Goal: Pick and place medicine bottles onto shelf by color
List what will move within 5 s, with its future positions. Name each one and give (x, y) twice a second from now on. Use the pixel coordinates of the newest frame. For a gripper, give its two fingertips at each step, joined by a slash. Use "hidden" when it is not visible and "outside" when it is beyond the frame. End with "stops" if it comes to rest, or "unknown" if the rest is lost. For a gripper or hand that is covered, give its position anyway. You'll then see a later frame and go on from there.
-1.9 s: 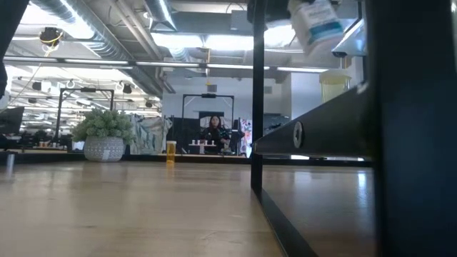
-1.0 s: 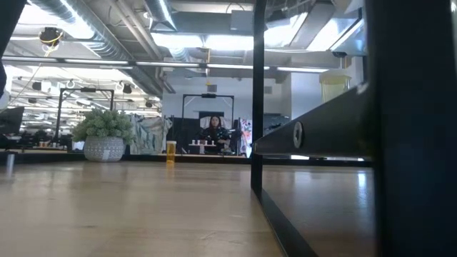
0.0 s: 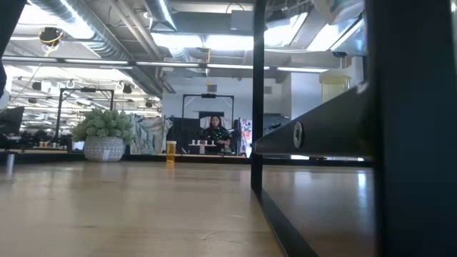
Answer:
robot's right gripper: outside/(348, 1) outside/(338, 3) outside/(325, 9) stops

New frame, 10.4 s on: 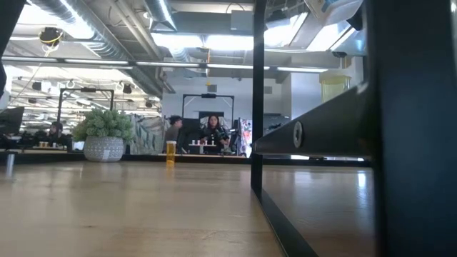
white medicine bottle with teal label: (333, 3) (334, 2) (334, 2) (335, 2) (336, 3) (342, 5) (350, 3) (352, 1) hidden hidden hidden
robot's right gripper: outside/(321, 4) outside/(322, 3) outside/(323, 2) outside/(323, 0) outside/(323, 1) outside/(334, 14) outside/(348, 5) outside/(350, 0) outside outside outside

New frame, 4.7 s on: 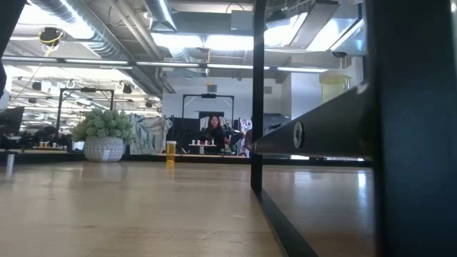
robot's left gripper: outside outside outside outside outside (314, 0)/outside outside (312, 3)/outside stops
robot's right gripper: outside outside outside outside (406, 11)/(385, 34) (410, 48)/(389, 66) (399, 54)/(382, 72) (422, 70)/(399, 88) (431, 96)/(405, 111) (438, 96)/(406, 115) outside/(412, 122)

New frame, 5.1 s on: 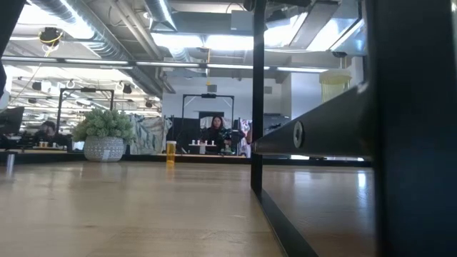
robot's left gripper: (312, 3)/outside (312, 3)/outside (312, 3)/outside (312, 3)/outside (312, 4)/outside (292, 20)/outside (222, 48)/(233, 38) (181, 82)/(193, 78) (174, 121)/(184, 120) (168, 140)/(177, 141) (169, 141)/(178, 142)
robot's right gripper: outside/(424, 125) outside/(432, 124) outside/(430, 97) outside/(429, 81) outside/(416, 61) outside/(401, 2) outside outside/(336, 0) (320, 11)/(322, 26) (316, 20)/(320, 32) (313, 19)/(318, 32)

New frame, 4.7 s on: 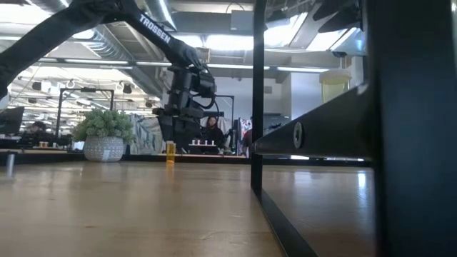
amber pill bottle with white cap: (171, 151) (171, 151) (171, 151) (171, 151) (171, 151) (171, 151) (171, 151) (170, 151) (176, 142) (203, 116) (236, 84)
robot's left gripper: (168, 140)/(177, 142) (170, 142)/(179, 143) (169, 142)/(178, 144) (166, 146)/(175, 147) (169, 149)/(178, 150) (168, 147)/(176, 149) (168, 143)/(175, 144) (170, 143)/(175, 144) (175, 137)/(179, 138) (198, 108)/(202, 107) (230, 81)/(234, 77)
robot's right gripper: (314, 20)/(319, 32) (313, 19)/(318, 31) (313, 19)/(318, 31) (313, 19)/(318, 31) (311, 16)/(316, 29) (311, 15)/(316, 28) (311, 15)/(316, 28) (311, 15)/(316, 28) (311, 15)/(316, 28) (305, 22)/(311, 35) (275, 42)/(279, 52)

